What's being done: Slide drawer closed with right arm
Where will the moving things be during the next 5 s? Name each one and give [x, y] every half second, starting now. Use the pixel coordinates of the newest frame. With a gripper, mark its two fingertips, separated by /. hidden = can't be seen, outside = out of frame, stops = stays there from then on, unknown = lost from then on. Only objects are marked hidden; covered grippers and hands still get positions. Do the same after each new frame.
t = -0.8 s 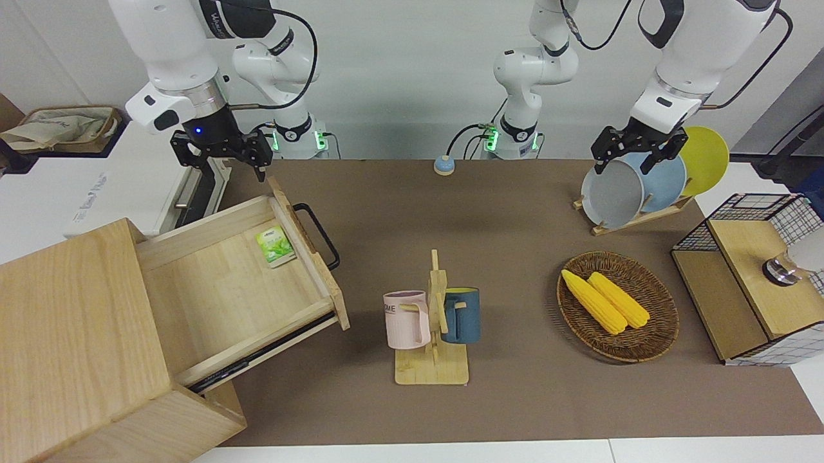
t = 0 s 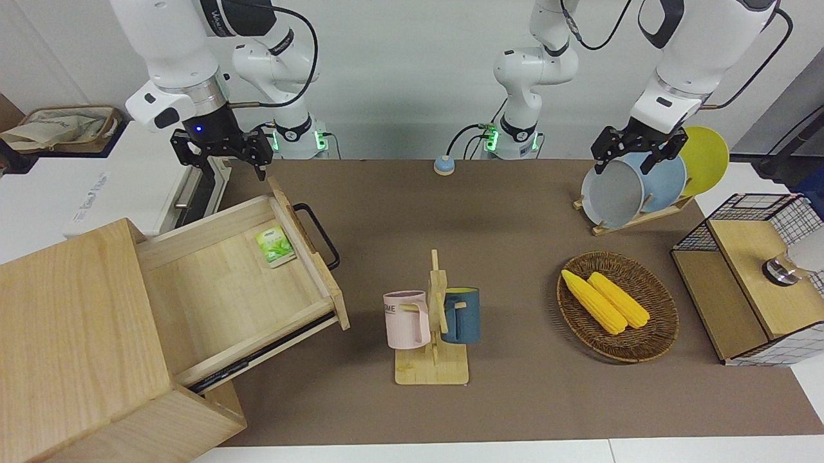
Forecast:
left gripper: [188, 170]/[263, 177] [191, 171]/[260, 178] [219, 177]/[248, 182] [233, 182]/[241, 183] [225, 172]/[230, 172] [261, 164]/[266, 164] [309, 177]/[314, 177] [353, 200]/[357, 200] [363, 216]/[367, 215] [355, 228]/[360, 228] [347, 241]/[353, 240]

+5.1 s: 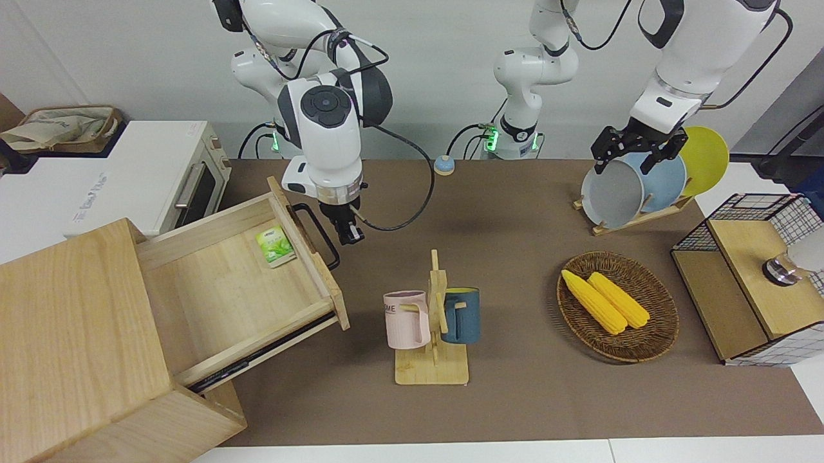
wooden drawer with black handle: [237, 284] [226, 290] [201, 301] [175, 315] [148, 328] [125, 338] [111, 345] [108, 347] stops
small green packet: [276, 246] [265, 251] [238, 262] [211, 274] [184, 286] hidden hidden hidden hidden hidden hidden
left gripper: [346, 243]/[352, 242] [326, 257]/[331, 255] [298, 268]/[303, 265] [271, 274]/[276, 272] [248, 282]/[253, 280] [230, 291]/[235, 289] [218, 299]/[223, 296] [221, 299]/[226, 297] [224, 300]/[229, 298] [247, 266]/[252, 265] [273, 226]/[278, 226]

